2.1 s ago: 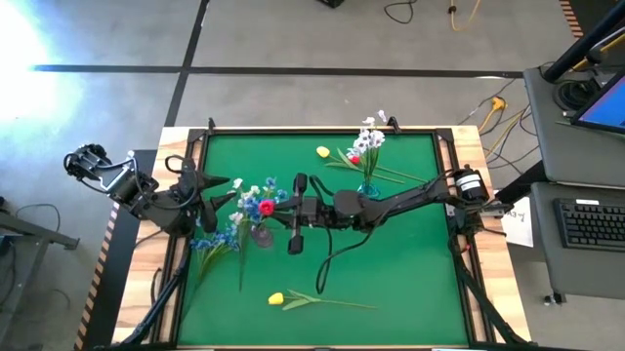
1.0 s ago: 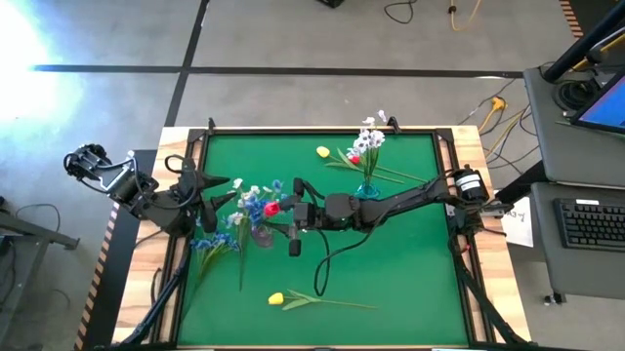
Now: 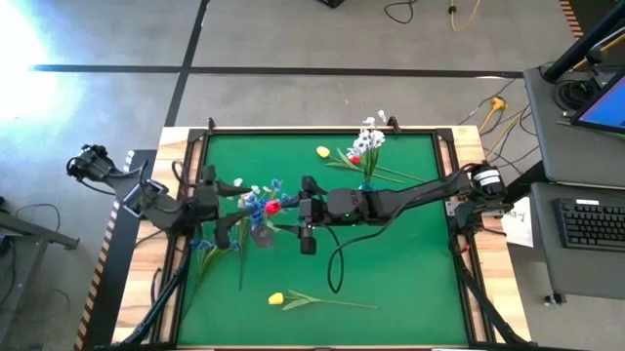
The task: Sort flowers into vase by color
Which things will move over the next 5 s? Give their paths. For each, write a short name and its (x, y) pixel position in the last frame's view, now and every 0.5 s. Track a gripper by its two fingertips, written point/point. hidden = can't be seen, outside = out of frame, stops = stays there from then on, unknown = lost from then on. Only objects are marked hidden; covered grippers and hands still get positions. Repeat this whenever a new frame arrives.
robot's left gripper: (253, 192)/(257, 208) (266, 198)/(273, 219) (267, 199)/(271, 210) (269, 205)/(269, 205) (261, 205)/(261, 205) (258, 204)/(259, 206) (253, 199)/(257, 208) (248, 195)/(255, 213) (243, 196)/(248, 217) (220, 205)/(229, 223) (215, 231)/(226, 247)
robot's right gripper: (275, 225)/(276, 208) (280, 224)/(281, 208) (282, 224)/(282, 208) (283, 225)/(283, 208) (284, 226)/(284, 209) (284, 226)/(284, 209) (284, 226)/(285, 210) (285, 226)/(286, 210) (285, 226)/(286, 210) (292, 227)/(293, 211) (310, 233)/(310, 217)

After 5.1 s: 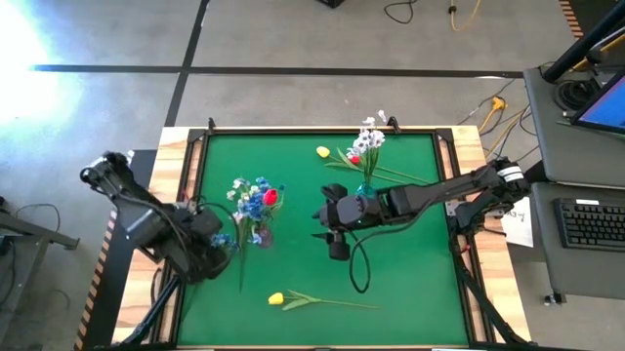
blue flower bunch: (210, 257) (210, 257) (210, 257) (210, 256) (210, 256) (209, 255) (216, 234) (222, 212) (225, 203) (227, 202) (230, 205)
robot's left gripper: (209, 237)/(221, 252) (202, 257)/(218, 266) (200, 255)/(216, 262) (200, 258)/(216, 265) (205, 262)/(212, 264) (208, 259)/(208, 259) (208, 234)/(208, 234) (230, 219)/(230, 219) (239, 197)/(239, 197) (242, 202)/(242, 202) (243, 205)/(243, 205)

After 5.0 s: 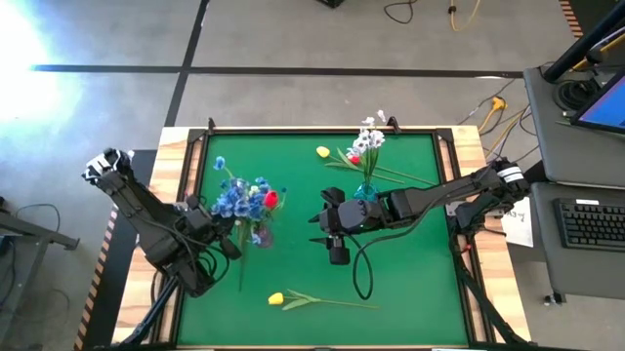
blue flower bunch: (229, 205) (236, 210) (244, 217) (247, 219) (248, 220) (246, 219) (243, 218) (239, 217) (238, 217) (234, 218) (226, 228)
robot's left gripper: (243, 204)/(243, 204) (247, 210)/(247, 210) (254, 217)/(254, 217) (255, 218)/(255, 218) (255, 217)/(256, 218) (251, 215)/(258, 224) (239, 210)/(249, 224) (231, 208)/(240, 223) (228, 210)/(236, 226) (221, 211)/(227, 233) (214, 186)/(220, 210)

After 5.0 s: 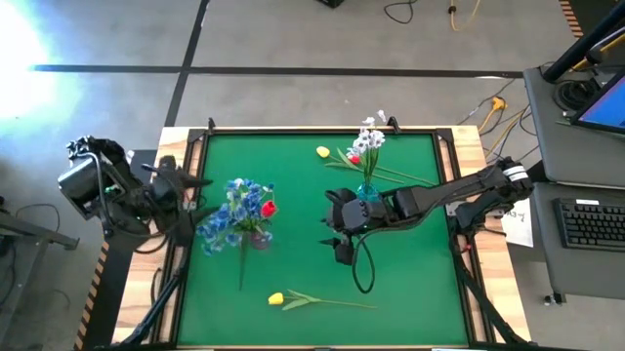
yellow tulip: (312, 301) (312, 301) (312, 301) (312, 301) (312, 301) (312, 301) (307, 298) (302, 282) (328, 236) (370, 177) (379, 155)
robot's left gripper: (213, 183)/(220, 207) (217, 175)/(227, 200) (225, 184)/(235, 210) (223, 187)/(231, 212) (220, 181)/(228, 207) (220, 181)/(230, 206) (222, 182)/(231, 207) (224, 185)/(234, 211) (222, 178)/(234, 203) (220, 170)/(234, 195) (217, 165)/(233, 189)
robot's right gripper: (321, 243)/(321, 224) (342, 261)/(343, 244) (348, 297)/(349, 279) (334, 308)/(336, 291) (317, 311)/(319, 295) (302, 308)/(303, 294) (300, 299)/(300, 299) (286, 284)/(286, 284) (317, 223)/(317, 223) (368, 161)/(368, 161) (380, 142)/(381, 141)

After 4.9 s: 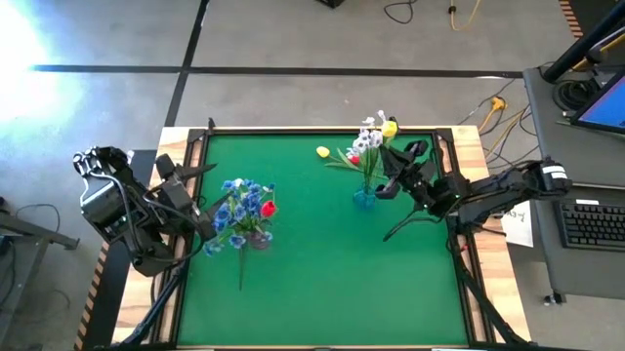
yellow tulip: (379, 155) (378, 155) (376, 157) (370, 163) (368, 165) (367, 168) stops
robot's right gripper: (380, 144)/(381, 143) (380, 141)/(380, 140) (376, 145)/(376, 145) (368, 151)/(368, 151) (365, 152)/(365, 151) (361, 155)/(368, 146) (361, 165)/(376, 153) (375, 177)/(392, 166) (380, 188)/(397, 177) (372, 185)/(391, 170) (334, 144)/(352, 126)

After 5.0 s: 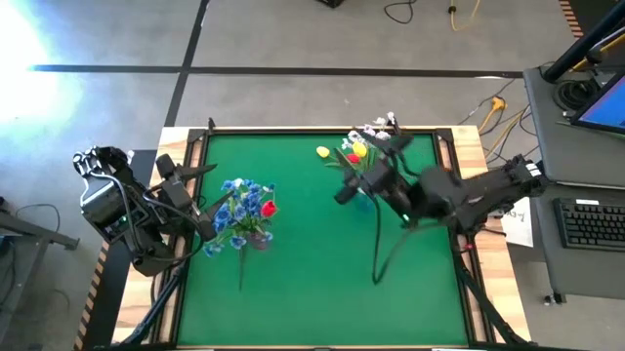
white flower bunch: (369, 148) (369, 148) (369, 148) (370, 148) (374, 149) (376, 149) (376, 150) (379, 157) (381, 160) stops
robot's right gripper: (334, 144)/(352, 126) (349, 88)/(363, 75) (407, 84)/(420, 80) (410, 123)/(422, 117) (404, 146)/(414, 140) (401, 159)/(410, 153) (393, 166)/(400, 159) (378, 166)/(383, 157) stops

